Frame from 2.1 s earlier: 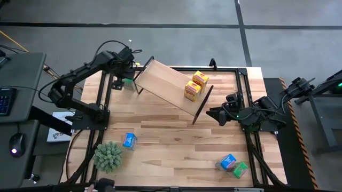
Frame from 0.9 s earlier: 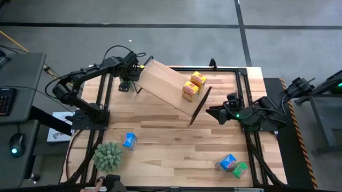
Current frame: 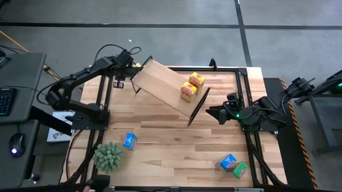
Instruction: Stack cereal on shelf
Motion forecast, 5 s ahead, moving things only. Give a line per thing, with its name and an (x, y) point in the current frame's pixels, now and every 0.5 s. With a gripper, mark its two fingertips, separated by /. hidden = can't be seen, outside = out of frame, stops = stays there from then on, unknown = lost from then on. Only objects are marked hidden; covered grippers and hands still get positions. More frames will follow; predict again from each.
green cereal box: hidden (126, 56) (142, 61) hidden (169, 93) stops
robot's left gripper: (123, 71)/(123, 75) (112, 54)/(114, 59) (144, 57)/(145, 62) (160, 87)/(159, 92) (166, 88)/(164, 93) (167, 84)/(164, 91) (168, 84)/(165, 92) (167, 78)/(164, 86) (157, 84)/(157, 92) (152, 93)/(151, 100) (150, 102)/(148, 106)
robot's right gripper: (206, 110)/(209, 108) (206, 110)/(209, 108) (206, 110)/(209, 107) (204, 112)/(207, 109) (201, 115)/(204, 112) (201, 115)/(204, 112) (201, 115)/(204, 112) (201, 115)/(204, 112) (201, 114)/(204, 111) (198, 117)/(201, 114) (214, 149)/(218, 144)

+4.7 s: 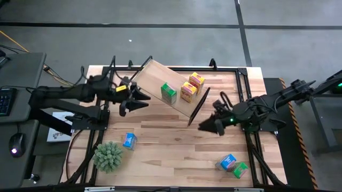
robot's right gripper: (198, 129)/(199, 126) (223, 159)/(229, 154) (240, 175)/(249, 172) (243, 178)/(246, 169) (248, 173)/(242, 164) (245, 173)/(239, 164) (247, 174)/(241, 165) (246, 175)/(239, 164) (247, 176)/(240, 163) (246, 178)/(239, 165) (243, 179)/(236, 166)

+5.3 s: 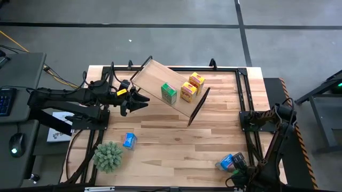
green cereal box: (237, 170) (227, 168) (195, 109) (175, 71) (175, 73) (176, 75) (177, 76) (178, 78) (179, 80) stops
robot's right gripper: (242, 177)/(237, 168) (245, 183)/(242, 176) (196, 110)/(198, 103) (176, 70)/(180, 67) (178, 78)/(182, 76) (179, 76)/(183, 74) (179, 77)/(183, 75) (179, 79)/(183, 76) (180, 81)/(184, 79) (181, 83)/(185, 81) (180, 85)/(184, 83)

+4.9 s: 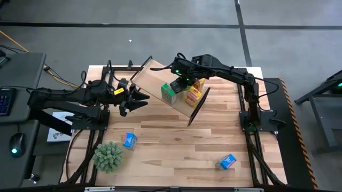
robot's right gripper: (180, 84)/(184, 82) (180, 86)/(184, 84) (178, 87)/(183, 83) (175, 87)/(183, 81) (178, 83)/(185, 76) (198, 79)/(202, 74) (204, 75)/(204, 75) (199, 76)/(199, 76) (197, 81)/(197, 81) (197, 78)/(197, 78) (193, 79)/(193, 79)

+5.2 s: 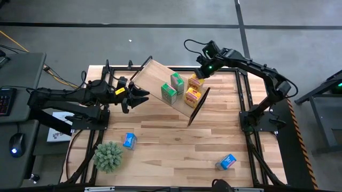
yellow cereal box: (196, 84) (195, 88) (195, 89) (195, 90) (194, 90) (194, 91) stops
robot's right gripper: (193, 80)/(193, 80) (195, 85)/(195, 85) (196, 88)/(196, 88) (197, 90)/(197, 90) (197, 90)/(197, 90) (197, 91)/(197, 91) (197, 92)/(197, 92) (196, 91)/(196, 91) (195, 92)/(195, 92) (194, 92)/(194, 92) (190, 82)/(190, 82)

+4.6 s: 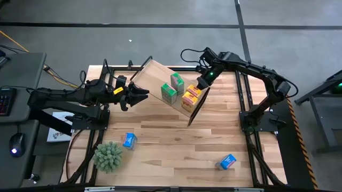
robot's left gripper: (149, 92)/(148, 96) (149, 92)/(148, 97) (150, 94)/(149, 98) (149, 95)/(150, 99) (151, 99)/(153, 104) (150, 92)/(152, 97) (149, 91)/(152, 95) (145, 89)/(147, 94) (142, 90)/(144, 95) (145, 84)/(149, 88) (160, 91)/(160, 91)
robot's right gripper: (194, 92)/(194, 92) (187, 77)/(187, 77) (180, 75)/(180, 75) (178, 80)/(178, 80) (177, 80)/(177, 80) (176, 80)/(176, 80) (175, 77)/(175, 77) (188, 66)/(188, 66) (208, 87)/(208, 87) (204, 98)/(204, 98) (202, 98)/(202, 98)

